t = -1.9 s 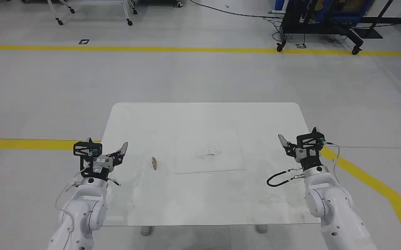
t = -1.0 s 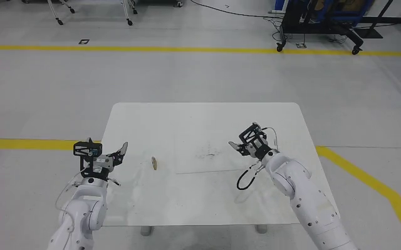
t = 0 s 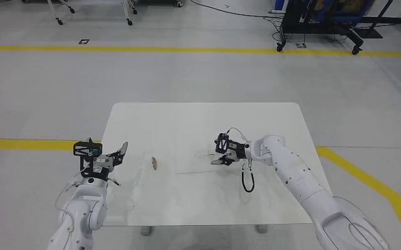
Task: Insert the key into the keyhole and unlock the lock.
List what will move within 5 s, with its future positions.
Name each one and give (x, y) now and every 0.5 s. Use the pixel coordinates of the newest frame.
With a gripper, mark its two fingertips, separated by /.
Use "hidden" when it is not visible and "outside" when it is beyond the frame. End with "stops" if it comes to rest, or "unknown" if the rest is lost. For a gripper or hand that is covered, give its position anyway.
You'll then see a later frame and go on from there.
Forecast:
small silver key: (211, 154) hidden hidden hidden (214, 138) (217, 131) (216, 130) (206, 131) (196, 132) (191, 133) (190, 134)
robot's left gripper: (90, 139)/(130, 144) (90, 139)/(130, 144) (90, 139)/(130, 144) (90, 139)/(130, 144) (90, 139)/(130, 144) (90, 139)/(130, 144) (147, 133)/(163, 147) (183, 131)/(179, 146) (187, 129)/(182, 144) (188, 132)/(186, 143) (187, 133)/(187, 136)
robot's right gripper: (212, 165)/(217, 142) (209, 152)/(209, 151) (207, 148)/(207, 147) (213, 145)/(213, 145) (212, 136)/(212, 136) (221, 127)/(221, 127) (219, 127)/(219, 126) (216, 122)/(216, 122) (196, 127)/(196, 127) stops

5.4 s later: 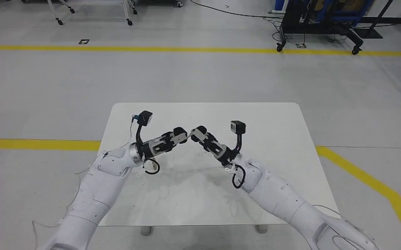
small silver key: (190, 135) (189, 134) (187, 133) (186, 132) (186, 132) (186, 132) (196, 147) (204, 159) stops
robot's left gripper: (187, 133)/(186, 135) (189, 136)/(189, 136) (187, 135)/(187, 135) (185, 135)/(185, 135) (185, 135)/(185, 135) (185, 135)/(185, 135) (201, 157)/(201, 158) (203, 162)/(203, 162) stops
robot's right gripper: (193, 130)/(193, 130) (192, 129)/(191, 129) (191, 131)/(191, 128) (195, 137)/(194, 128) (200, 154)/(202, 140) (220, 149)/(220, 133) (216, 161)/(219, 139) (212, 168)/(213, 148) (207, 161)/(207, 156) (206, 161)/(206, 160) (205, 163)/(205, 159)

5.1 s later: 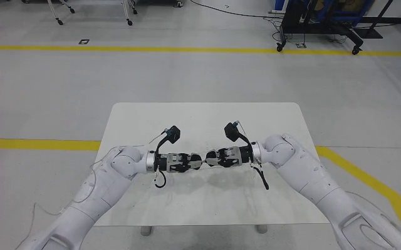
small silver key: (204, 161) (219, 145) (239, 127) stops
brass padlock: hidden hidden (154, 163) (154, 163) (154, 163) (154, 163) (155, 163) (155, 163) (155, 163) (155, 158) (162, 153)
robot's left gripper: (203, 164)/(203, 164) (199, 151)/(200, 161) (190, 142)/(191, 161) (169, 133)/(180, 155) (132, 165)/(160, 187) (146, 162)/(158, 169) (150, 160)/(160, 165) (153, 161)/(157, 163) (152, 158)/(159, 162) (154, 159)/(154, 159) (159, 143)/(160, 143)
robot's right gripper: (205, 162)/(205, 161) (209, 155)/(209, 155) (242, 128)/(242, 128) stops

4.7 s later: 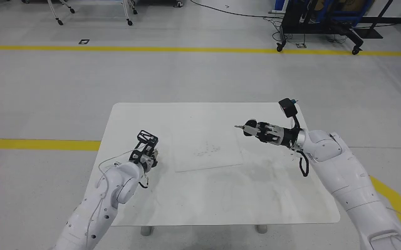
small silver key: (240, 127) (240, 127) (240, 127) (236, 124) (227, 118) (217, 112) (208, 112) (200, 120) (199, 119) (206, 115) (210, 113)
brass padlock: (155, 155) (166, 151) (176, 147) (185, 144) (191, 142) (197, 139) (201, 138) (204, 139) (202, 137) (195, 129) (193, 127)
robot's left gripper: (155, 152)/(155, 152) (168, 146)/(168, 146) (176, 143)/(176, 144) (183, 140)/(183, 140) (191, 140)/(191, 140) (198, 136)/(198, 136) (197, 136)/(197, 135) (201, 136)/(200, 136) (199, 134)/(199, 133) (190, 125)/(190, 124) (189, 124)/(189, 123)
robot's right gripper: (242, 127)/(242, 127) (242, 127)/(242, 127) (242, 127)/(242, 127) (234, 121)/(234, 121) (229, 118)/(229, 118) (217, 109)/(217, 109) (210, 112)/(210, 112) (202, 121)/(202, 121) (201, 119)/(201, 119) (210, 113)/(210, 113) (210, 117)/(210, 117)

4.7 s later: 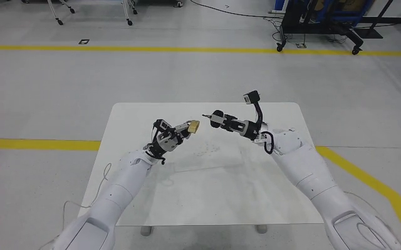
small silver key: (207, 116) (211, 111) (204, 115) (199, 118) (202, 115) (201, 122) (202, 136) (202, 138) (201, 138) stops
brass padlock: (192, 126) (194, 127) (196, 131) (194, 134) (184, 135) (185, 134) (189, 132) stops
robot's left gripper: (189, 124)/(189, 124) (191, 125)/(191, 125) (196, 131)/(195, 131) (195, 130)/(194, 129) (191, 126)/(191, 126) (192, 126)/(192, 126) (191, 124)/(191, 124) (193, 125)/(192, 124) (193, 124)/(193, 124) (193, 124)/(193, 124) (190, 122)/(190, 122)
robot's right gripper: (210, 117)/(210, 117) (213, 112)/(213, 112) (204, 114)/(204, 114) (200, 120)/(200, 120) (204, 115)/(204, 115) (204, 117)/(204, 117) (204, 139)/(204, 139) (203, 141)/(203, 141) (202, 138)/(202, 138) stops

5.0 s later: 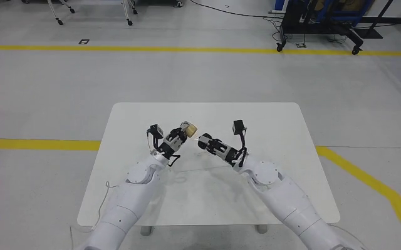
small silver key: (199, 139) (199, 132) (205, 127) (212, 130) (220, 136) (225, 146) (224, 149) (221, 150) (219, 151) stops
brass padlock: (190, 129) (190, 129) (199, 134) (203, 137) (207, 140) (210, 143) (210, 142) (210, 144) stops
robot's left gripper: (190, 122)/(190, 122) (190, 122)/(190, 122) (199, 127)/(199, 127) (211, 136)/(210, 136) (212, 138)/(212, 137) (214, 139)/(214, 139) (211, 136)/(211, 136) (211, 139)/(211, 139) stops
robot's right gripper: (199, 137)/(199, 137) (200, 131)/(200, 131) (205, 126)/(205, 126) (225, 128)/(225, 128) (226, 136)/(226, 136) (228, 146)/(228, 146) (228, 149)/(228, 149) (224, 154)/(224, 154) (222, 151)/(222, 152) stops

